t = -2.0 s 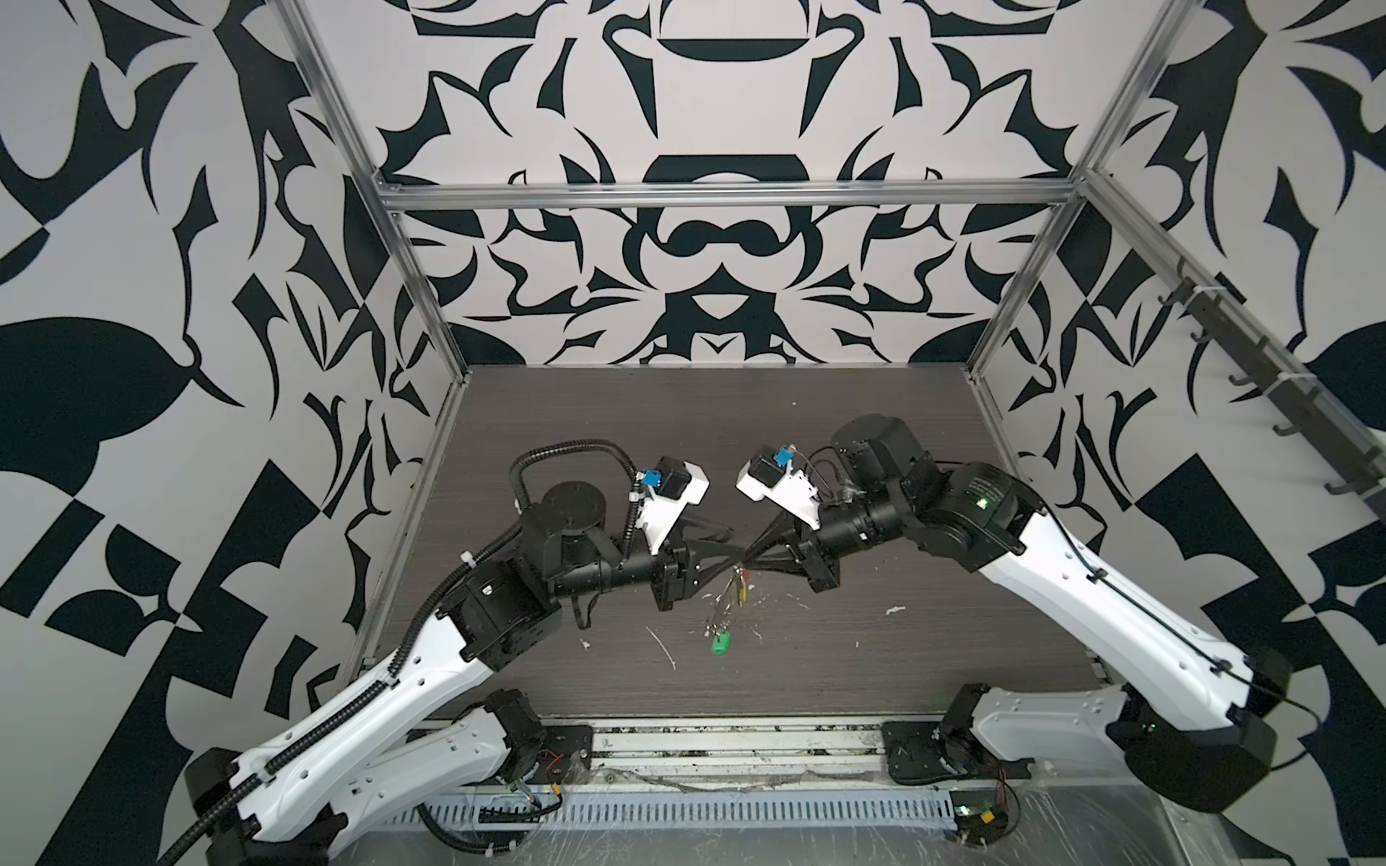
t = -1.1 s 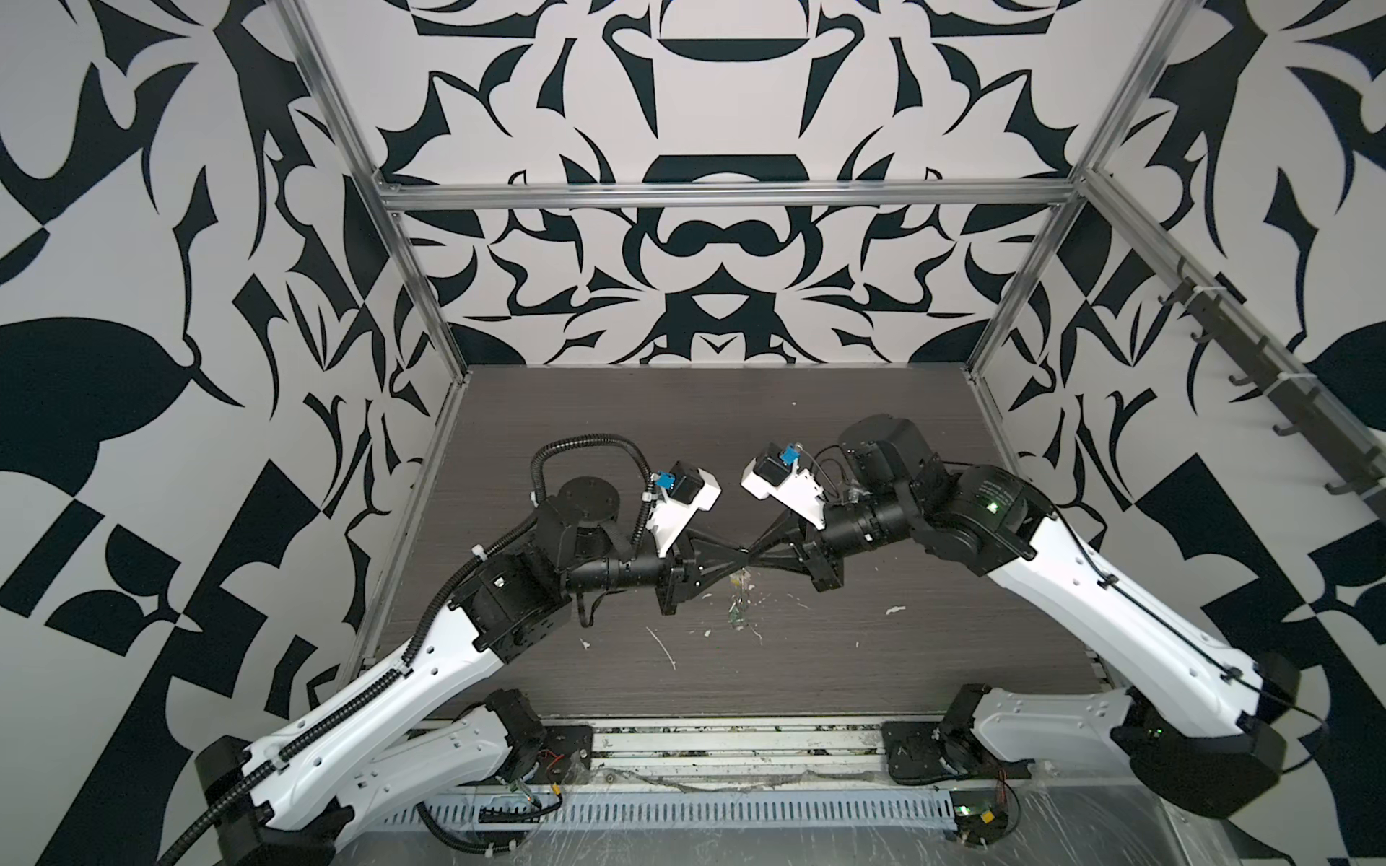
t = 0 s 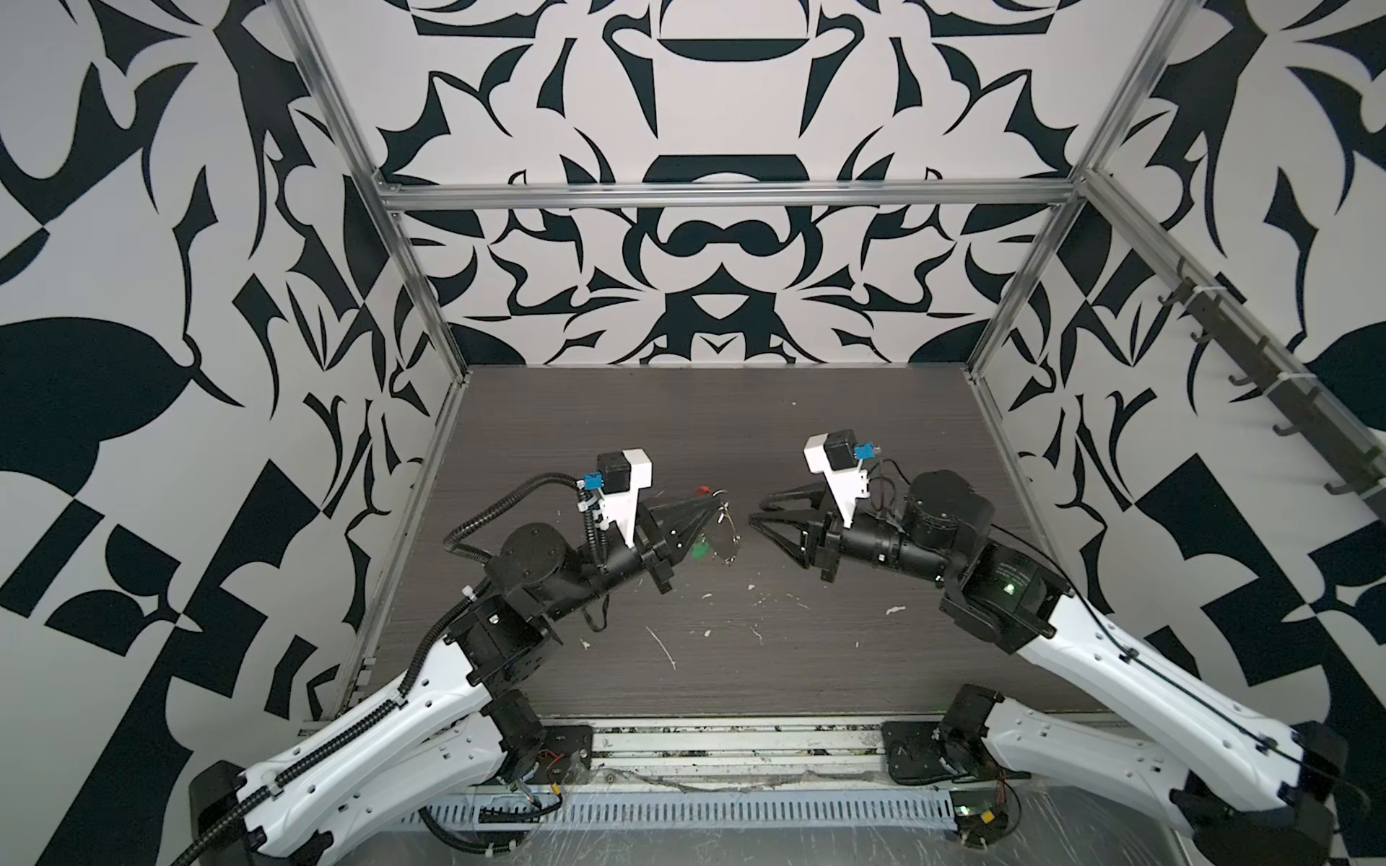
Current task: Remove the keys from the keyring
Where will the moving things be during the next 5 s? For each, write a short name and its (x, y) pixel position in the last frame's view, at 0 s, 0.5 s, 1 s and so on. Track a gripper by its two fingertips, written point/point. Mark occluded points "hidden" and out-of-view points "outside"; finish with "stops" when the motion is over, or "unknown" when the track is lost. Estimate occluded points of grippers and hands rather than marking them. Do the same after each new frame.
robot's right gripper: (751, 518)/(759, 502) (749, 500)/(759, 483) (742, 488)/(756, 471) (731, 502)/(746, 480) (723, 513)/(740, 488) (715, 515)/(731, 493) (715, 512)/(728, 493) (721, 501)/(721, 500) (723, 501)/(723, 501) (729, 493)/(730, 492) (732, 490)/(732, 489)

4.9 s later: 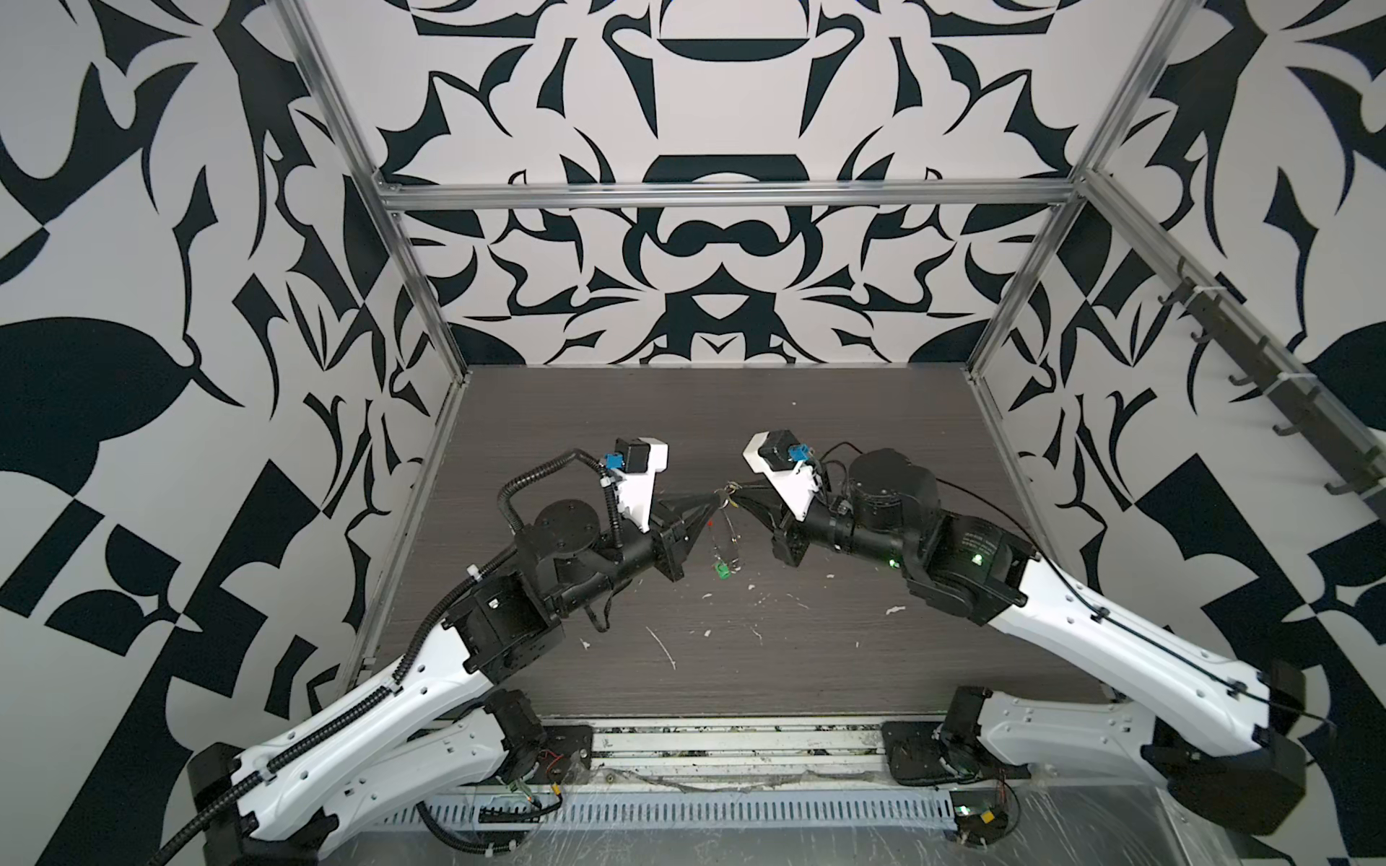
metal keyring with green tag: (728, 535) (715, 535) (719, 539) (714, 545) (706, 543) (711, 542) (701, 549) (706, 545) (710, 559) (721, 559) (723, 563)
yellow-headed key: (725, 496) (725, 491) hidden hidden hidden hidden (706, 515) (708, 519) (726, 537) (732, 552) (730, 556)
robot's left gripper: (716, 497)/(716, 497) (713, 493)/(713, 493) (709, 497)/(709, 497) (707, 507)/(707, 507) (700, 500)/(700, 500) (697, 499)/(697, 499) (688, 503)/(688, 503) (692, 505)/(692, 505) (709, 516)/(709, 516) stops
robot's right gripper: (732, 491)/(732, 490) (726, 489)/(727, 489) (718, 493)/(718, 492) (711, 499)/(712, 498) (718, 494)/(719, 493) (724, 498)/(724, 497) (718, 511)/(719, 510) (708, 531)/(709, 531) (719, 563)/(730, 537) (739, 532)/(752, 502) (724, 537)/(727, 513)

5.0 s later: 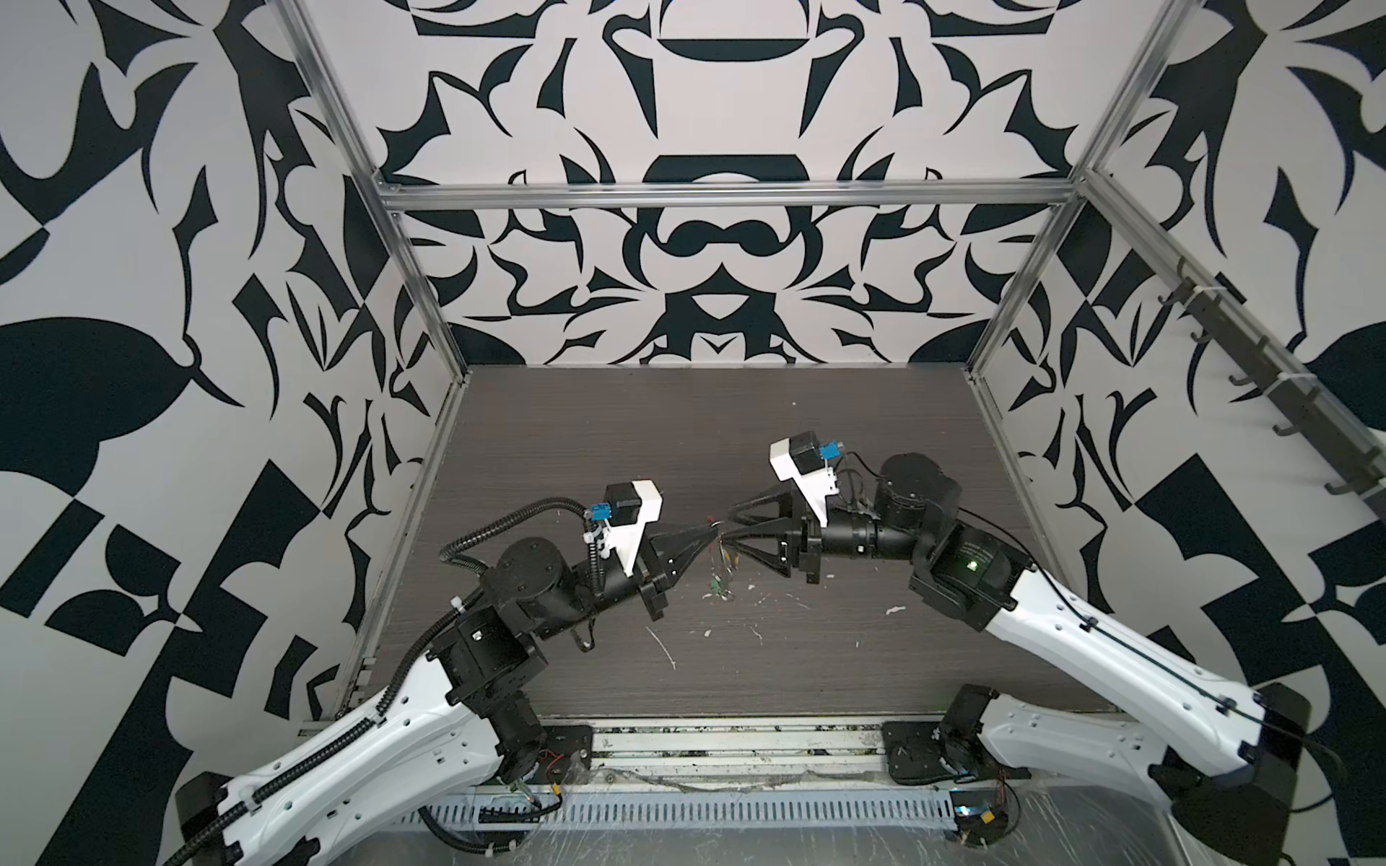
metal keyring with green tag: (723, 563) (713, 574) (717, 565) (741, 585) (741, 598) (743, 600) (749, 591) (719, 567) stops
yellow-headed key: (730, 556) (723, 554) (728, 556) (749, 576) (758, 588) (756, 595) (754, 582) (730, 559) stops
robot's left gripper: (713, 526)/(713, 526) (712, 524)/(712, 524) (710, 516)/(721, 532) (719, 520)/(732, 541) (737, 559)/(743, 573) (743, 560)/(745, 566) (740, 552)/(740, 552) (717, 523)/(717, 523) stops
robot's right gripper: (724, 537)/(727, 513) (720, 532)/(721, 525) (722, 532)/(722, 532) (747, 555)/(747, 555) (752, 564)/(752, 564) (749, 565)/(749, 565) (747, 559)/(750, 548) (749, 550)/(755, 524) (736, 550)/(741, 525) (733, 541)/(735, 528) (731, 543)/(731, 543)

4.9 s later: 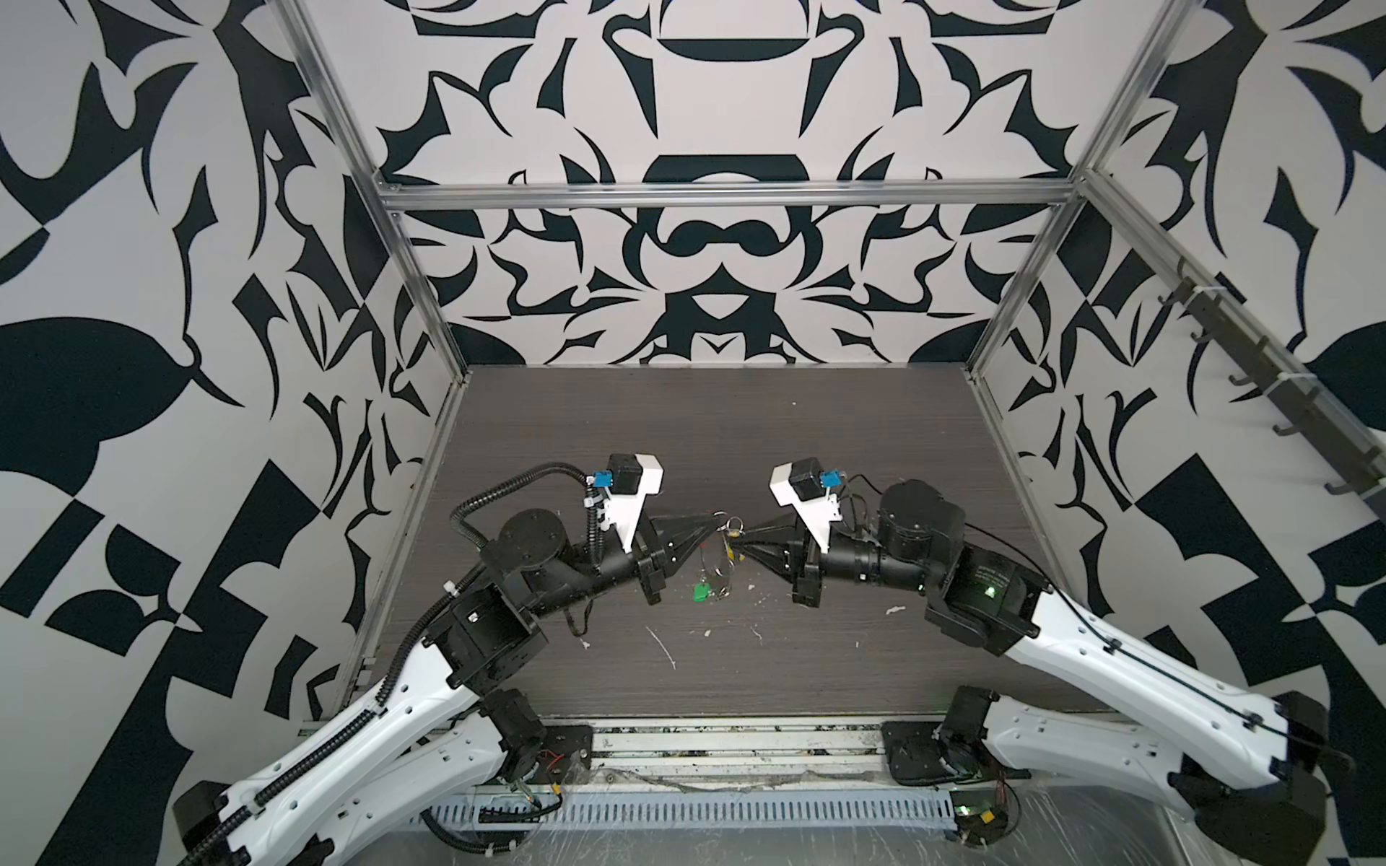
metal keyring with green tag: (717, 561) (717, 563) (716, 566) (714, 568) (713, 565) (712, 570) (716, 592) (730, 605) (736, 610) (735, 580) (729, 564)
yellow-headed key: (730, 550) (726, 551) (723, 556) (723, 561) (724, 559) (723, 565) (726, 577) (744, 590) (748, 593) (744, 568) (738, 550)
robot's left gripper: (716, 517)/(716, 517) (712, 517)/(712, 517) (710, 526)/(710, 526) (712, 530)/(712, 530) (710, 530)/(710, 530) (709, 528)/(709, 528) (709, 524)/(719, 543) (735, 560)/(739, 572) (739, 569)/(739, 569) (724, 543)/(724, 543) (716, 527)/(716, 527)
robot's right gripper: (731, 542)/(731, 541) (719, 550)/(719, 550) (733, 569)/(741, 543) (721, 541)/(729, 516) (715, 542)/(717, 527) (715, 537)/(715, 537) (736, 546)/(736, 546) (743, 568)/(743, 568) (744, 573)/(744, 573) (748, 558)/(754, 531) (742, 542)/(749, 516)

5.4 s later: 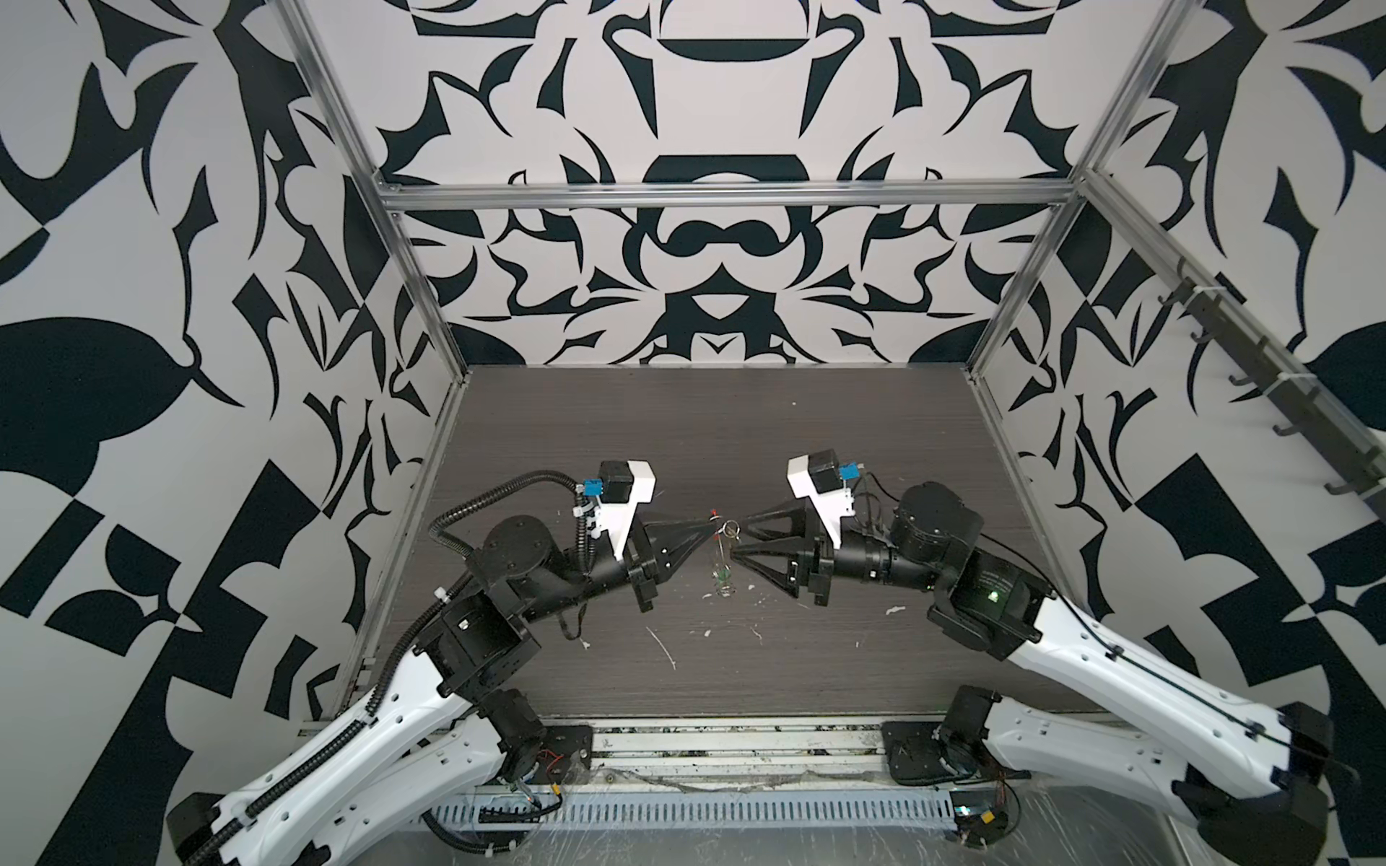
metal keyring with green tag: (723, 559) (715, 561) (706, 563) (700, 565) (701, 567) (714, 569) (715, 572) (705, 574) (719, 582) (738, 594) (733, 603)
yellow-headed key: (732, 541) (723, 546) (715, 551) (710, 555) (721, 557) (728, 566) (723, 564) (723, 562) (739, 571) (750, 584) (744, 592)
robot's left gripper: (713, 523)/(713, 523) (712, 520)/(712, 520) (709, 519)/(709, 520) (714, 526)/(714, 526) (710, 529)/(710, 529) (712, 533)/(712, 533) (711, 534)/(711, 534) (711, 533)/(711, 533) (707, 526)/(717, 545) (725, 551)/(732, 565) (730, 562)/(733, 567)
robot's right gripper: (733, 552)/(738, 525) (728, 544)/(728, 543) (715, 553)/(716, 552) (708, 561)/(708, 560) (723, 579)/(729, 555) (734, 547)/(741, 522) (722, 540)/(724, 525) (719, 540)/(719, 539) (734, 548)/(734, 548) (737, 561)/(737, 561) (740, 568)/(740, 568)

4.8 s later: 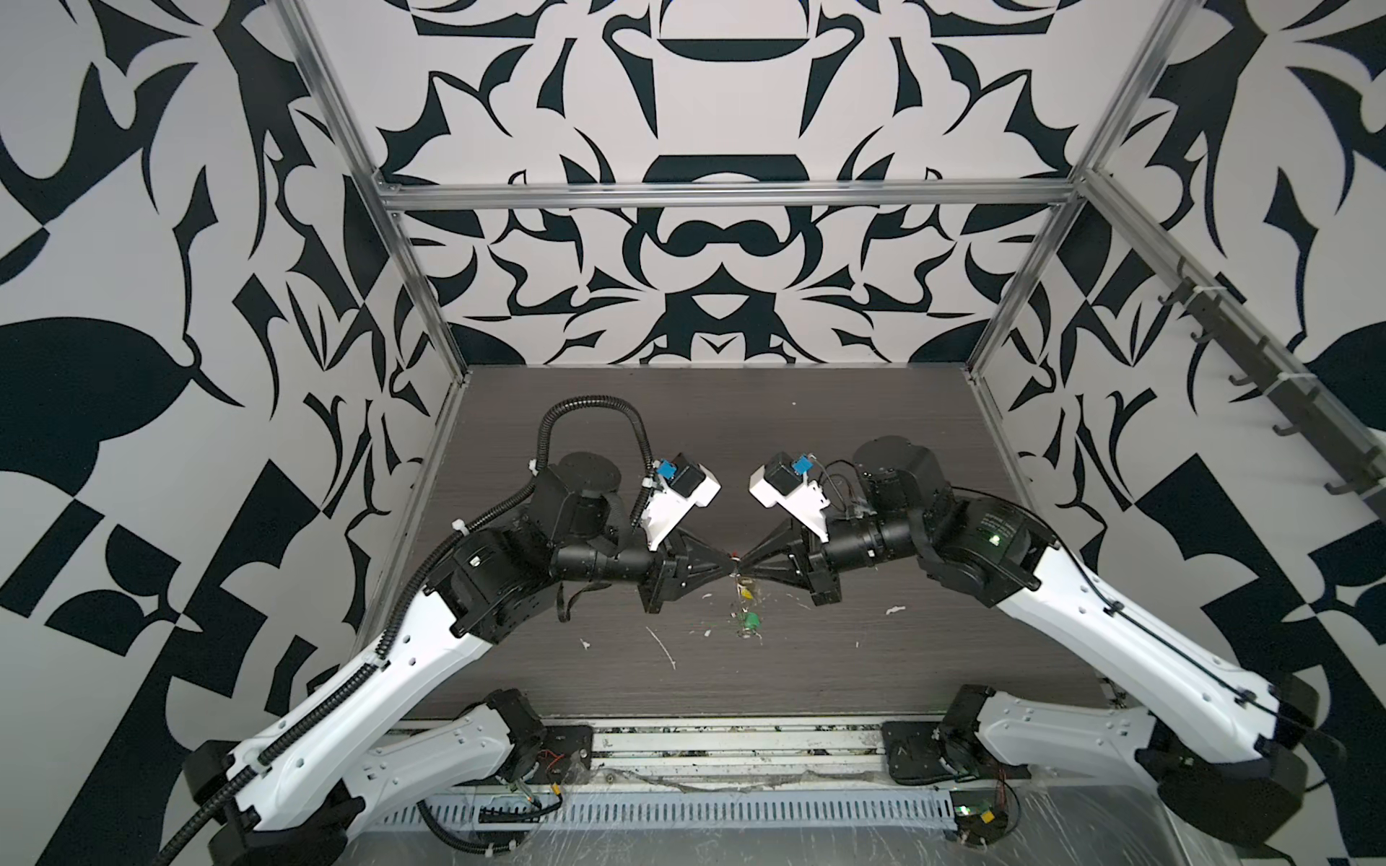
metal keyring with green tag: (743, 602) (734, 604) (738, 602) (729, 592) (725, 574) (727, 574) (723, 575) (710, 572) (695, 567) (681, 562) (683, 554)
yellow-headed key: (747, 593) (745, 591) (748, 589) (744, 579) (736, 561) (734, 555) (731, 551) (720, 554) (708, 559) (695, 564) (711, 567)
robot's left gripper: (729, 560)/(733, 567) (730, 560)/(734, 567) (733, 566)/(733, 566) (720, 552)/(720, 552) (716, 536)/(716, 536) (716, 533)/(716, 533) (717, 535)/(717, 535) (713, 529)/(713, 529) (710, 518)/(710, 519) stops
robot's right gripper: (740, 567)/(740, 567) (738, 569)/(738, 569) (739, 570)/(739, 570) (741, 556)/(745, 536) (744, 565)/(749, 539) (731, 564)/(736, 542) (730, 557)/(735, 538) (729, 552)/(729, 551) (715, 548)/(715, 546) (701, 547)/(701, 546) (694, 560)/(694, 559)

